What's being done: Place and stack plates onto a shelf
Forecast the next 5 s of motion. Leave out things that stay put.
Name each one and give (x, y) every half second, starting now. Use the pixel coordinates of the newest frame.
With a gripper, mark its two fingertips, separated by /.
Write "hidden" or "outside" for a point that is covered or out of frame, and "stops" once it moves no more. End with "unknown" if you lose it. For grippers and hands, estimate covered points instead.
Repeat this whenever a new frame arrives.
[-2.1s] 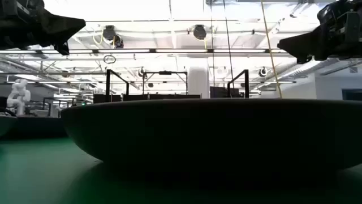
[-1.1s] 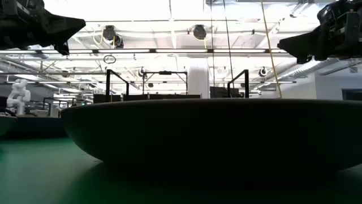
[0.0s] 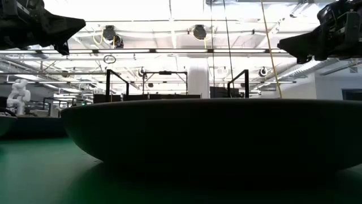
robot's right gripper: (282, 49)/(279, 51) (282, 49)/(279, 51) (282, 49)/(279, 51) (282, 49)/(279, 51) (282, 49)/(279, 51) (282, 49)/(279, 51) (282, 49)/(279, 51) (281, 41)/(278, 44) (277, 17)/(274, 20) (253, 45)/(253, 46) (269, 92)/(269, 90)

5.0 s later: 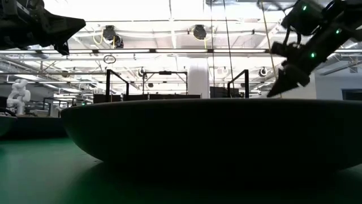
pink plate: hidden hidden hidden hidden hidden (206, 58) (167, 82) (154, 95) (153, 99) hidden hidden
robot's right gripper: (269, 92)/(269, 90) (277, 115)/(278, 111) (278, 124)/(278, 121) (270, 108)/(270, 108) (242, 46)/(242, 46) (194, 50)/(194, 50) (164, 81)/(164, 81) (159, 96)/(159, 96) (158, 103)/(158, 102) (156, 103)/(156, 102) (158, 71)/(158, 70)

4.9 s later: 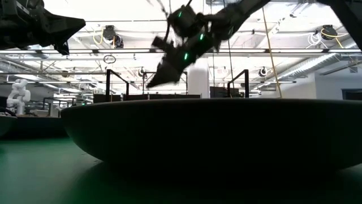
dark teal plate: (44, 127) (44, 127) (44, 127) (44, 127) (44, 127) (44, 127) (44, 127) (44, 127) (44, 127) (60, 110) (112, 53)
robot's left gripper: (82, 20)/(81, 19) (82, 20)/(81, 19) (82, 20)/(81, 19) (78, 8)/(78, 7) (97, 8)/(97, 7) (100, 49)/(100, 49) (53, 82)/(51, 80) (51, 113)/(47, 113) (45, 133)/(41, 136) (44, 122)/(44, 122) (120, 28)/(120, 28)
robot's right gripper: (153, 84)/(154, 83) (204, 32)/(204, 33) (239, 14)/(238, 16) (240, 14)/(239, 16) (240, 17)/(239, 19) (241, 20)/(239, 22) (241, 21)/(239, 22) stops

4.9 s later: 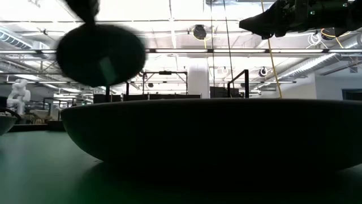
dark teal plate: (101, 56) (155, 45) hidden hidden hidden hidden hidden hidden hidden hidden hidden
robot's left gripper: (102, 39)/(101, 39) (154, 43)/(154, 43) (163, 85)/(163, 86) (159, 103)/(158, 103) (155, 103)/(153, 105) (156, 60)/(156, 60) (153, 30)/(154, 28) (147, 32)/(148, 29) (142, 40)/(143, 38) (133, 35)/(134, 31) (133, 35)/(134, 32)
robot's right gripper: (241, 23)/(240, 25) (241, 22)/(239, 24) (241, 22)/(240, 24) (241, 22)/(240, 24) (241, 22)/(240, 24) (242, 25)/(240, 26) (243, 39)/(242, 40) (252, 59)/(250, 60) (285, 80)/(278, 84) (320, 111)/(309, 114) (321, 129)/(313, 129)

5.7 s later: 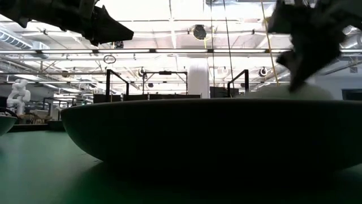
off-white plate: (284, 102) (208, 54) (171, 71) (165, 94) (161, 99) (153, 103) stops
robot's left gripper: (133, 35)/(134, 32) (134, 28)/(135, 25) stops
robot's right gripper: (289, 87)/(289, 87) (214, 47)/(214, 47) (172, 67)/(172, 67) (168, 91)/(168, 91) (168, 91)/(168, 90) (184, 76)/(184, 75) (198, 102)/(198, 101) (191, 100)/(192, 99) (190, 100)/(191, 99) (187, 104)/(187, 103) (196, 87)/(196, 86)

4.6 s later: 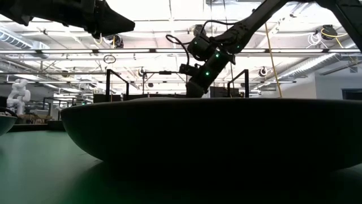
olive-grey plate: (222, 136) (222, 136) (222, 136) (222, 136) (222, 136) (222, 136) (191, 85) (160, 35) (147, 18) (161, 53) (158, 77)
robot's left gripper: (134, 26)/(135, 23) (133, 28)/(133, 24) (138, 50)/(133, 50) (145, 46)/(142, 32) (131, 98)/(134, 83) (133, 114)/(136, 99) (138, 130)/(141, 117) (131, 129)/(131, 127) (149, 29)/(149, 29) (144, 49)/(145, 49) (143, 78)/(143, 78)
robot's right gripper: (186, 103)/(187, 102) (198, 75)/(198, 75) (217, 31)/(217, 32) (224, 17)/(223, 19) (230, 21)/(229, 22) (235, 15)/(233, 16) (234, 20)/(233, 21) stops

